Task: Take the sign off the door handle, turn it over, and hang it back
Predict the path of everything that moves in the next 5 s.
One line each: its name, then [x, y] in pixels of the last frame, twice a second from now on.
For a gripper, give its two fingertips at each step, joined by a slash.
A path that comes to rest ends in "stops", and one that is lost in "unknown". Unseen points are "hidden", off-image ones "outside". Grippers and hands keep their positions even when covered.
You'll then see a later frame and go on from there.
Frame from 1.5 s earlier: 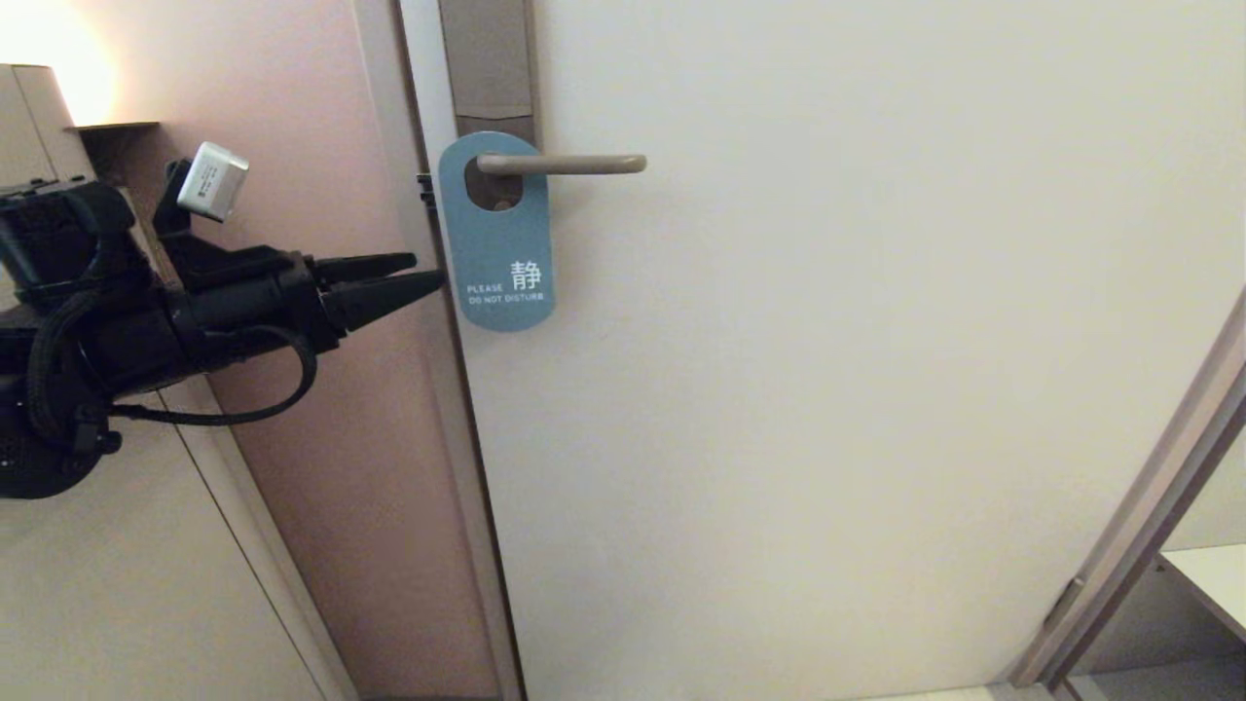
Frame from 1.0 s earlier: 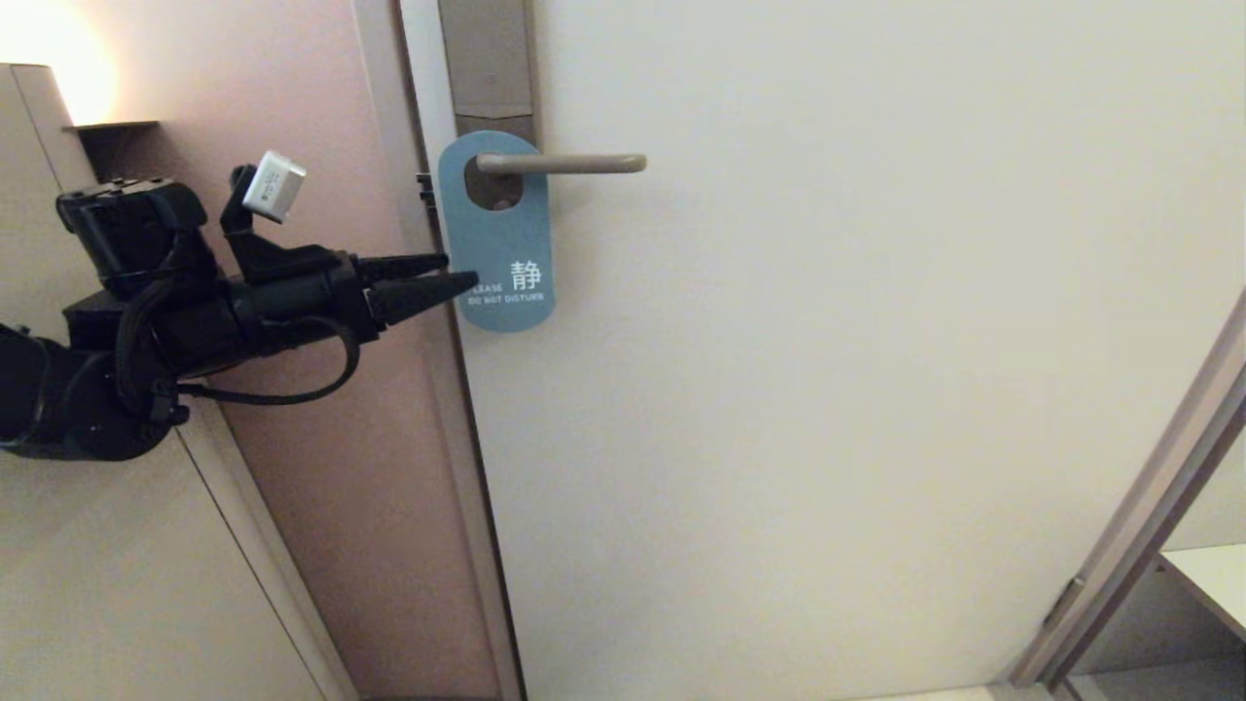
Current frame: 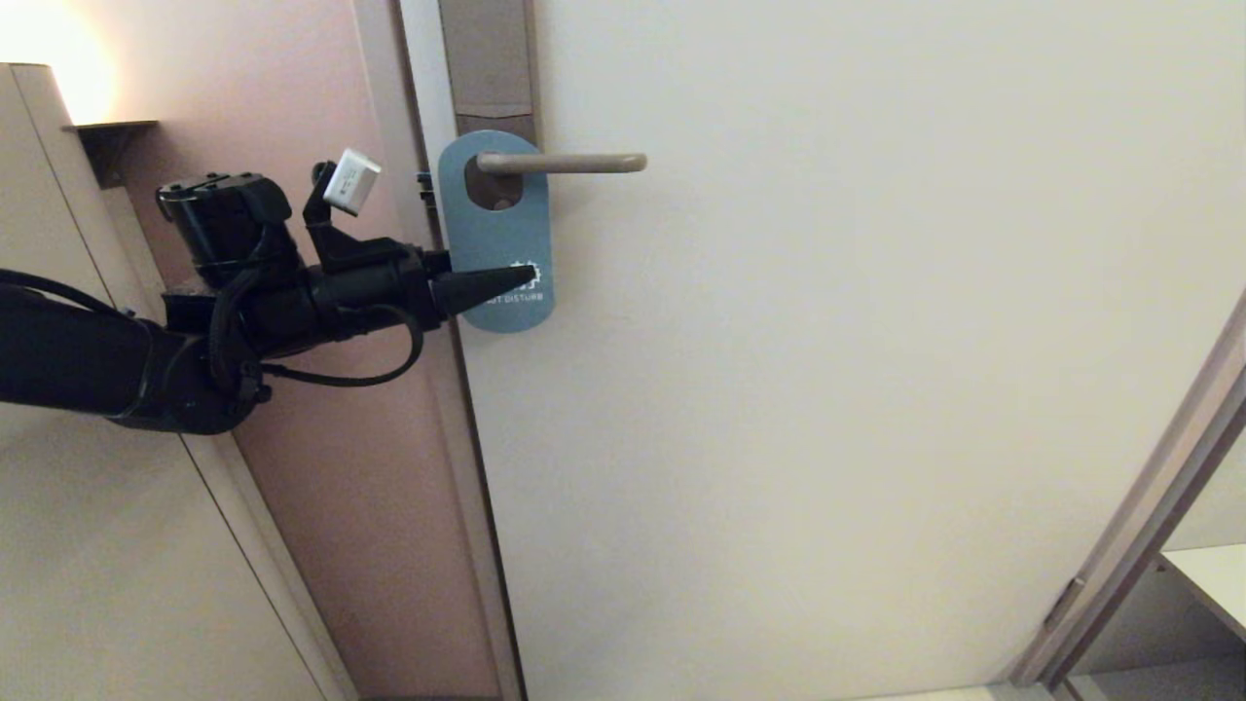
blue do-not-disturb sign: [496, 232] [496, 231] [496, 230] [496, 232] [495, 234] [490, 233] [512, 227] [527, 224] [546, 222] [554, 216] [577, 211]
robot's left gripper: [499, 259]/[530, 278] [519, 259]/[550, 278] [519, 260]/[550, 279] [516, 256]/[548, 275] [523, 257]/[528, 260] [517, 248]/[518, 249] [544, 235]/[546, 235] [551, 243]/[553, 244] [567, 240]/[569, 241] [570, 234]/[572, 234] [588, 232]/[590, 233]

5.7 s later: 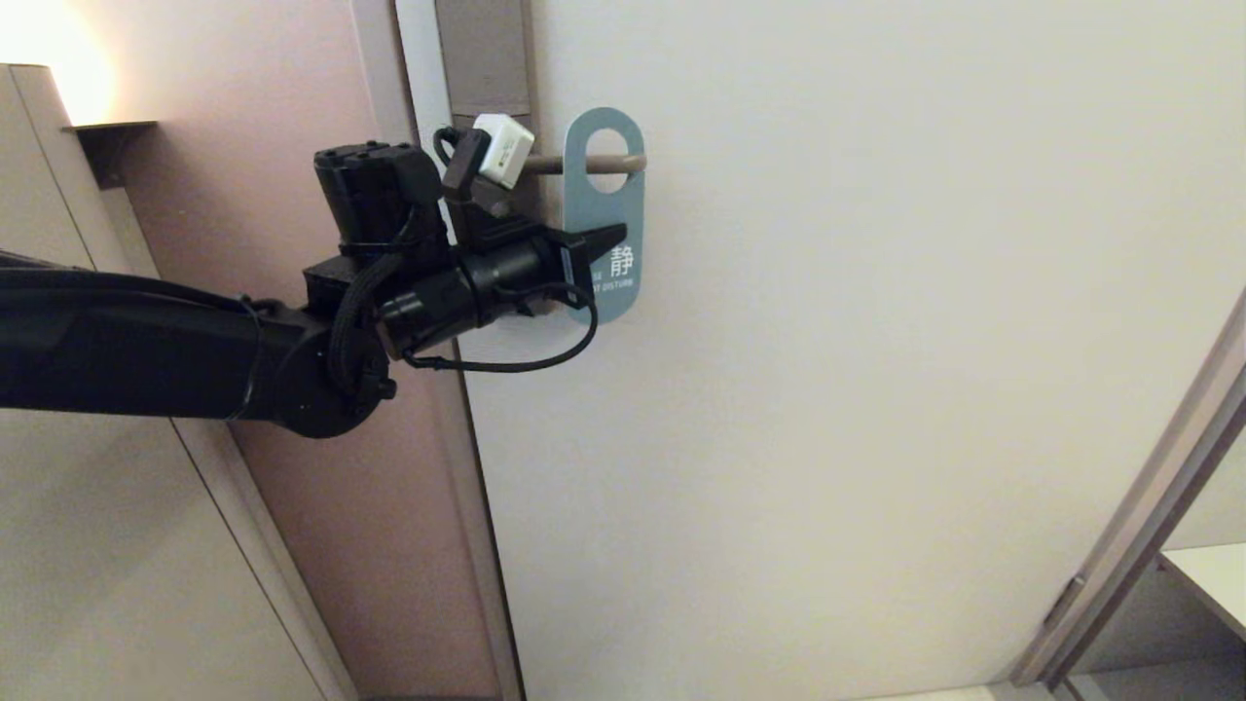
blue do-not-disturb sign: [604, 216] [629, 213] [662, 221] [695, 231] [720, 243] [700, 274] [704, 302] [731, 301] [775, 275] [813, 252] [833, 239]
robot's left gripper: [619, 235]/[621, 235] [640, 230]/[643, 231] [687, 233]/[690, 233] [732, 264]/[735, 266] [736, 276]/[738, 277] [712, 288]/[715, 289] [723, 351]/[725, 353] [739, 337]/[742, 339] [801, 306]/[804, 307] [830, 289]/[833, 291] [850, 276]/[854, 277]
robot's right gripper: outside outside outside outside outside outside outside outside outside [1115, 445]/[1115, 443] [1032, 385]/[1032, 383]

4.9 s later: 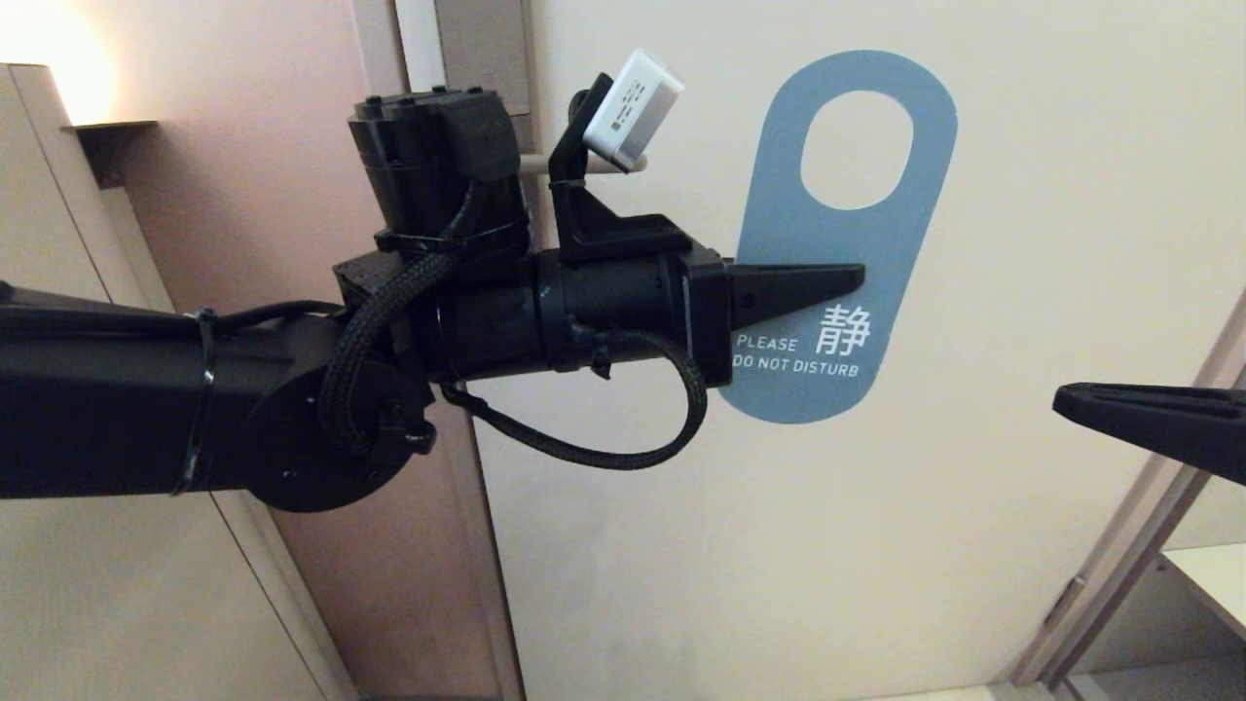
blue do-not-disturb sign: [833, 241] [831, 232] [824, 246] [810, 261] [800, 272] [801, 269] [819, 269] [859, 279] [871, 288] [870, 297] [869, 306]
robot's left gripper: [848, 284]/[851, 285] [848, 274]/[851, 276] [845, 279]/[848, 281] [822, 299]/[825, 300] [815, 302]/[818, 304] [816, 302]/[819, 303] [826, 300]/[829, 302] [880, 304]/[884, 305] [892, 333]/[895, 334] [891, 322]/[894, 323] [889, 333]/[892, 334]
robot's right gripper: [1051, 389]/[1051, 387] [970, 392]/[971, 390] [904, 401]/[904, 400] [889, 395]/[889, 394] [869, 420]/[890, 381] [864, 432]/[894, 377] [854, 438]/[888, 377] [851, 429]/[886, 367] [846, 427]/[882, 365] [845, 422]/[874, 353] [838, 431]/[863, 357]

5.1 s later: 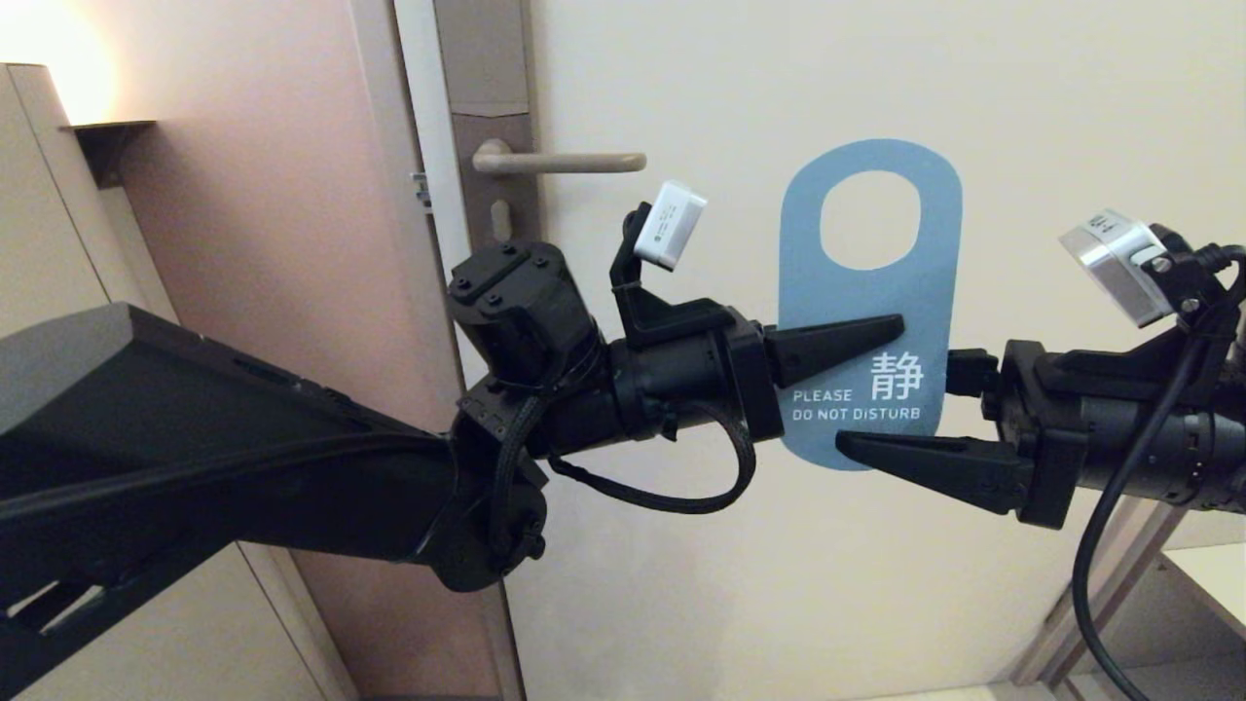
blue do-not-disturb sign: [868, 308] [863, 305] [859, 302] [858, 302] [853, 304] [864, 306] [861, 308] [859, 314] [858, 317] [856, 326] [856, 339]
robot's left gripper: [889, 333]/[891, 334] [881, 327]/[884, 328] [879, 328]/[881, 329] [879, 328]/[882, 329] [874, 331]/[877, 332] [877, 331]/[879, 332] [864, 333]/[885, 343] [842, 335]/[902, 368] [798, 328]/[866, 365] [764, 339]/[833, 382] [713, 337]/[770, 388]
robot's right gripper: [838, 432]/[861, 357] [830, 430]/[850, 349] [820, 423]/[839, 336] [815, 430]/[832, 338] [812, 405]/[821, 356] [817, 384]/[818, 381] [816, 388]/[817, 385] [817, 393]/[817, 390] [817, 395]/[818, 392] [818, 402]/[818, 399] [818, 412]/[819, 409]

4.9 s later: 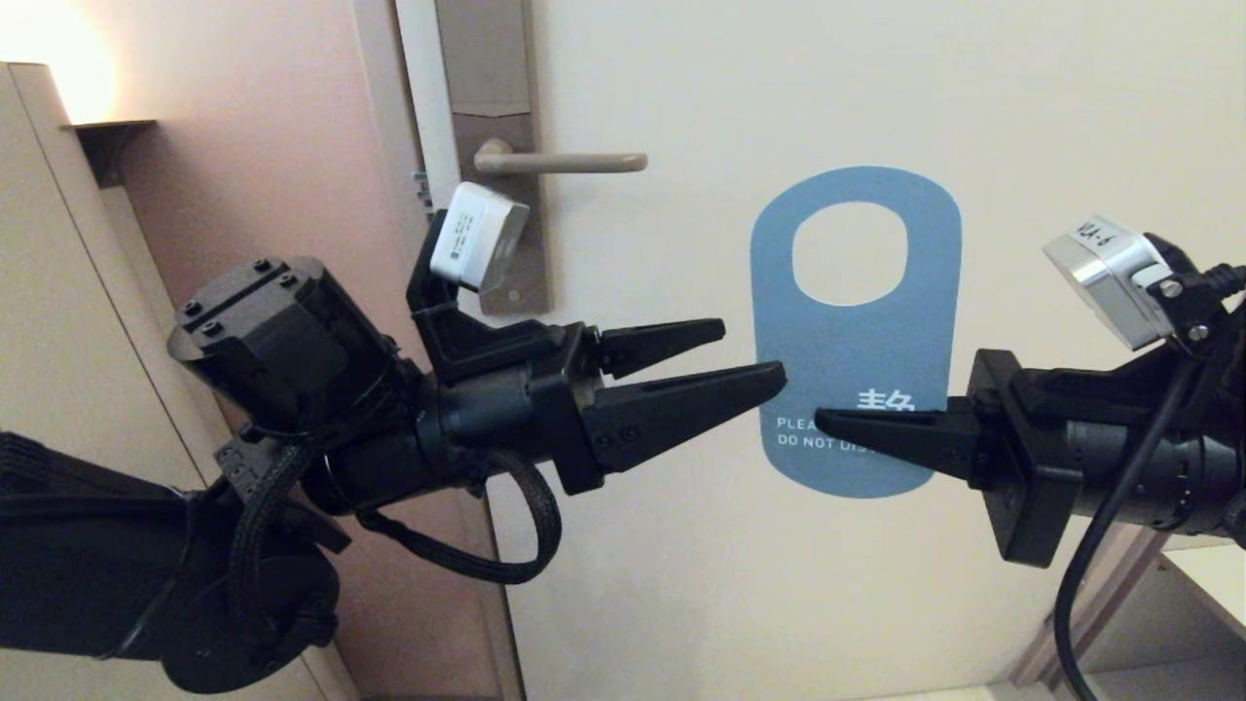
blue do-not-disturb sign: [855, 337] [863, 356] [872, 375] [880, 376] [887, 341] [894, 307] [881, 272] [839, 236] [791, 220] [751, 213] [727, 211]
robot's left gripper: [718, 334]/[779, 386] [695, 346]/[708, 362] [576, 385]/[577, 387] [433, 414]/[434, 415] [293, 447]/[295, 448] [175, 515]/[178, 516] [122, 601]/[125, 602] outside outside outside outside
robot's right gripper: [818, 411]/[818, 408] [828, 431]/[828, 428] [840, 461]/[840, 457] [846, 447]/[847, 444] [847, 379]/[848, 377] [855, 368]/[856, 366] [852, 317]/[854, 316] [815, 293]/[817, 291] [758, 275]/[760, 274] [723, 251]/[725, 250] [703, 259]/[705, 258]

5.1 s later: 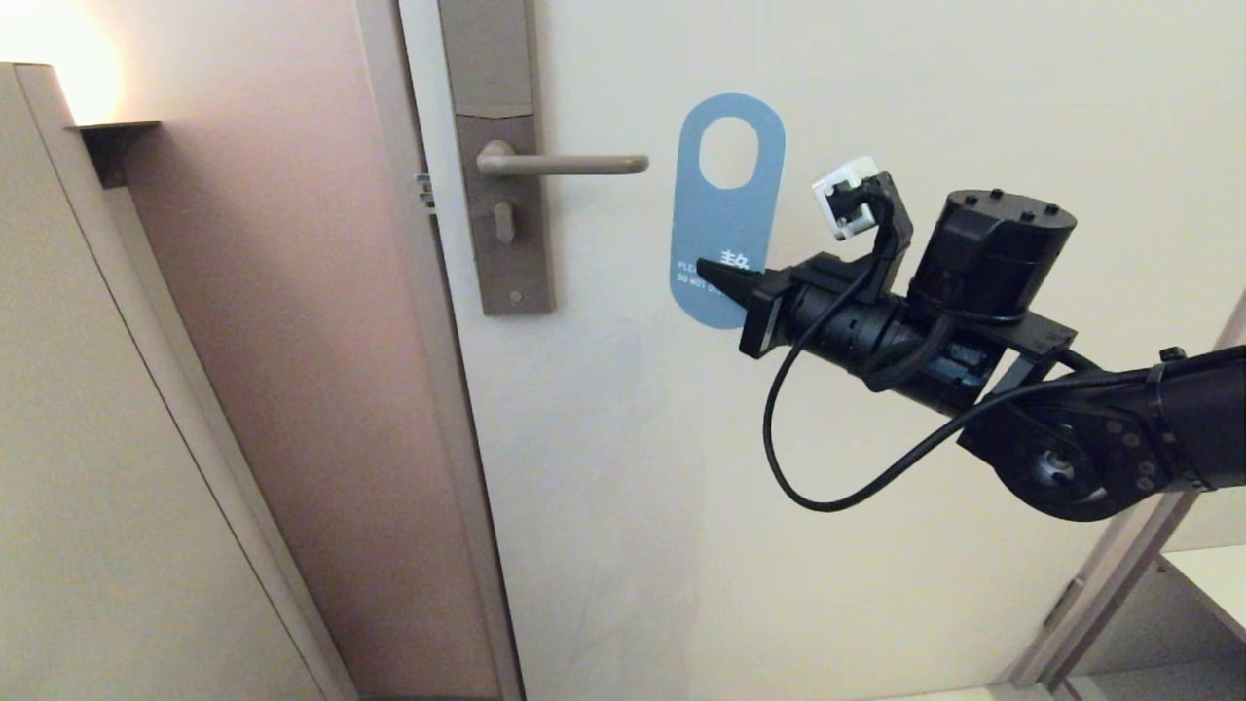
blue do-not-disturb sign: [724, 212] [708, 216] [693, 222] [675, 226] [656, 230] [634, 230] [604, 218] [589, 224] [569, 229] [555, 238] [551, 241]
robot's right gripper: [701, 260]/[703, 259] [683, 261]/[686, 260] [673, 266]/[675, 265] [667, 265]/[669, 264] [639, 264]/[641, 263] [619, 271]/[621, 270] [584, 257]/[587, 256] [570, 265]/[572, 264] [550, 266]/[552, 265] [531, 276]/[565, 260] [512, 262]/[579, 232]

